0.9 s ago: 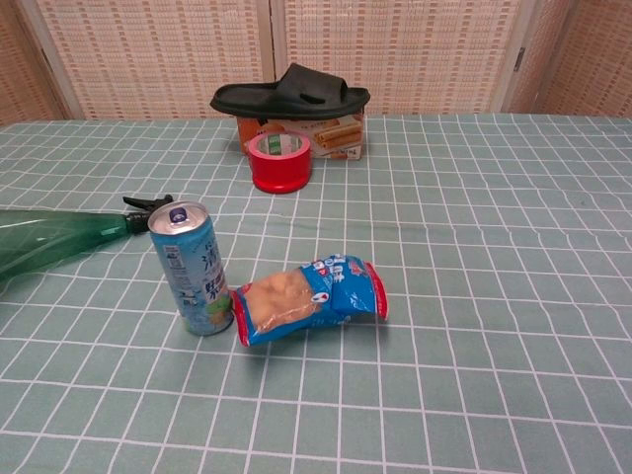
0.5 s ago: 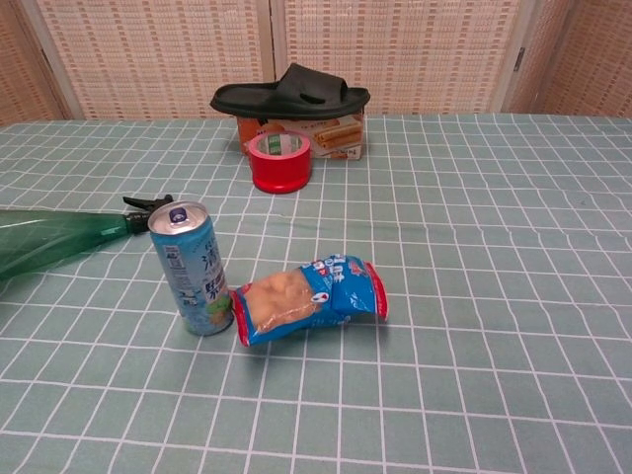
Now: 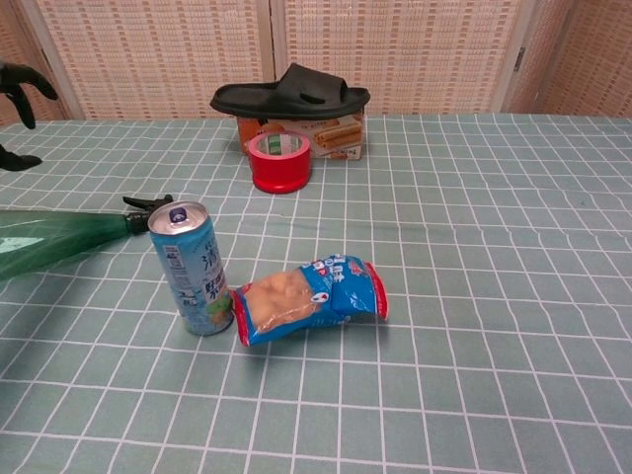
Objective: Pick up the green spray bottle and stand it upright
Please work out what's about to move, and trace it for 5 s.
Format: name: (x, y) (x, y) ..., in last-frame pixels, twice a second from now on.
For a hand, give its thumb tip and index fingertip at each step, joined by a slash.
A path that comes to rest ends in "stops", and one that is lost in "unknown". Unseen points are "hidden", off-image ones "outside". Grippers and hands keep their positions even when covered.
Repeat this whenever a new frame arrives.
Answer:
green spray bottle: (51, 238) (51, 238) (51, 238) (51, 238) (51, 238) (51, 238) (49, 236) (53, 212) (95, 111) (163, 79) (153, 92)
left robot hand: (41, 161)/(55, 98) (84, 212)/(103, 160) (83, 228)/(93, 183) (118, 235)/(120, 199) (111, 233)/(107, 200) (106, 239)/(98, 203) (98, 238)/(90, 205) (105, 199)/(85, 172) (132, 77)/(115, 48) (151, 40)/(117, 28) (142, 52)/(111, 36)

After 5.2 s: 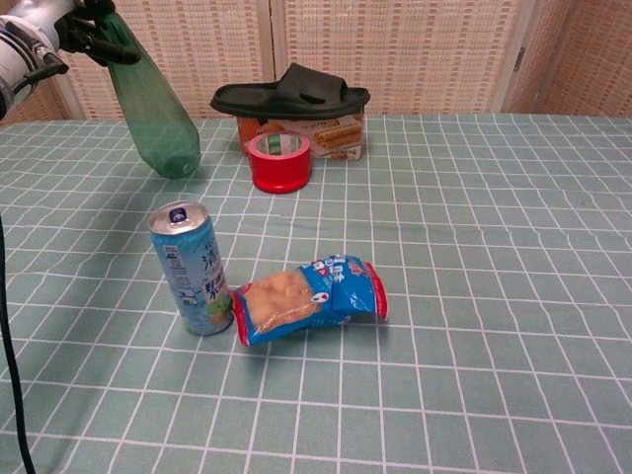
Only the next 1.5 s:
green spray bottle: (149, 98) (148, 116) stops
left robot hand: (138, 57)/(109, 39) (146, 77)/(112, 52) (151, 84)/(115, 52) (155, 88)/(117, 48)

